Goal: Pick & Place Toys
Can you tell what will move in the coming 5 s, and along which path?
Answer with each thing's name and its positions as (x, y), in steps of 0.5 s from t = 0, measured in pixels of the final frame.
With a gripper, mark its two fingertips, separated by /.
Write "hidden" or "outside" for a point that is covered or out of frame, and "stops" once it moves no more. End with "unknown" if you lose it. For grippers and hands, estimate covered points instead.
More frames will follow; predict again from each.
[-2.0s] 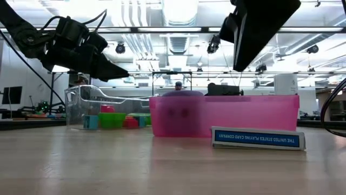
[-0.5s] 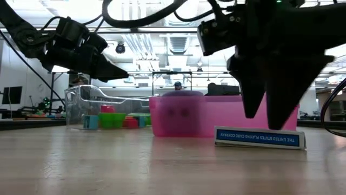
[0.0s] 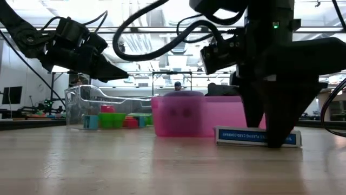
blue and white playing card box: (258, 137) (259, 137) (258, 136) (231, 112) (145, 56) (103, 21) (128, 19) (168, 53) (181, 84) (181, 91) hidden
robot's left gripper: (128, 77)/(127, 75) (128, 77)/(126, 76) (128, 77)/(126, 76) (128, 78)/(126, 76) (128, 77)/(126, 75) (125, 77)/(123, 76) (123, 77)/(121, 76) (123, 76)/(122, 74) (125, 67)/(124, 65) (127, 63)/(125, 62) (126, 64)/(125, 63)
robot's right gripper: (280, 148)/(257, 134) (284, 155)/(260, 143) (286, 152)/(262, 142) (253, 128)/(225, 125) (151, 73)/(141, 75) outside (124, 12)/(122, 26) (166, 53)/(170, 57) (178, 90)/(183, 91) (181, 100)/(186, 100) (180, 107)/(187, 107)

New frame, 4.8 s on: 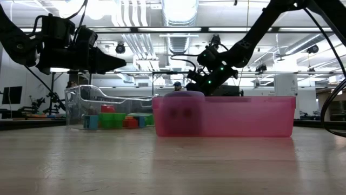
purple cube toy: (183, 113) (183, 113) (183, 113) (183, 113) (183, 113) (183, 113) (183, 113) (183, 113) (180, 113) (175, 112) (170, 112)
robot's left gripper: (126, 64)/(125, 62) (126, 64)/(125, 63) (126, 65)/(125, 64) (126, 66)/(125, 64) (128, 62)/(127, 60) stops
robot's right gripper: (181, 107)/(186, 107) (180, 105)/(185, 105) (166, 78)/(168, 82) (167, 71)/(169, 75) (175, 52)/(175, 57) (190, 80)/(192, 85) (213, 96)/(214, 97) (209, 100)/(209, 100) (213, 107)/(213, 107) (221, 108)/(221, 108) (201, 99)/(201, 99)

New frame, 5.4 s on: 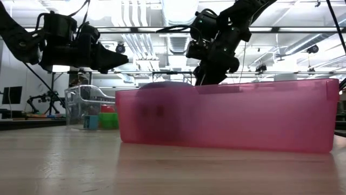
robot's right gripper: (198, 96)/(193, 98) (192, 95)/(188, 95) (187, 123)/(182, 119) (186, 121)/(182, 116) (189, 124)/(184, 121) (191, 127)/(185, 123) (191, 128)/(184, 123) (206, 130)/(197, 127) (191, 129)/(185, 127) (158, 93)/(158, 95) (164, 103)/(164, 102)

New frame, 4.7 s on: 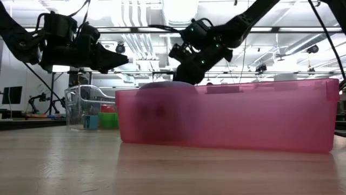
robot's right gripper: (162, 93)/(162, 94) (169, 108)/(169, 108) (183, 122)/(183, 122) (213, 129)/(213, 129) (222, 118)/(222, 118) (206, 91)/(205, 94) (217, 117)/(214, 116) (221, 129)/(216, 125) (224, 137)/(217, 133) (223, 129)/(217, 126) (192, 80)/(190, 82)

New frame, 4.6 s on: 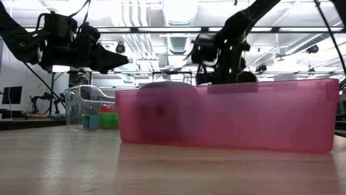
robot's left gripper: (129, 61)/(127, 59) (129, 61)/(127, 59) (129, 61)/(127, 59) (129, 62)/(127, 59) (129, 63)/(127, 60) (129, 61)/(127, 59) (125, 52)/(123, 49) (104, 42)/(101, 37) (99, 43)/(97, 39) (94, 48)/(91, 45) (91, 56)/(87, 53)
robot's right gripper: (221, 123)/(216, 121) (187, 71)/(185, 74) (184, 74)/(187, 76) (180, 100)/(184, 99) (185, 110)/(188, 108) (181, 99)/(184, 98) (172, 58)/(175, 60) (201, 50)/(202, 53) (216, 47)/(216, 51) (219, 48)/(219, 51) (240, 23)/(238, 29)

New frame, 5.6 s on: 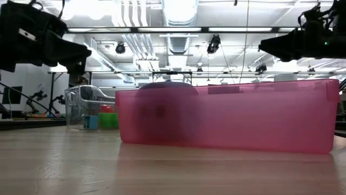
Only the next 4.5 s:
robot's left gripper: (89, 52)/(84, 49) (92, 58)/(88, 55) (91, 60)/(87, 57) (91, 60)/(86, 58) (83, 51)/(77, 48) (90, 63)/(86, 61) (89, 74)/(85, 71) (89, 60)/(85, 57) (95, 48)/(93, 45) (82, 39)/(77, 36)
robot's right gripper: (260, 43)/(258, 47) (261, 48)/(259, 51) (256, 56)/(257, 59) (264, 40)/(262, 45) (268, 38)/(264, 43) (268, 46)/(264, 50) (267, 53)/(263, 57) stops

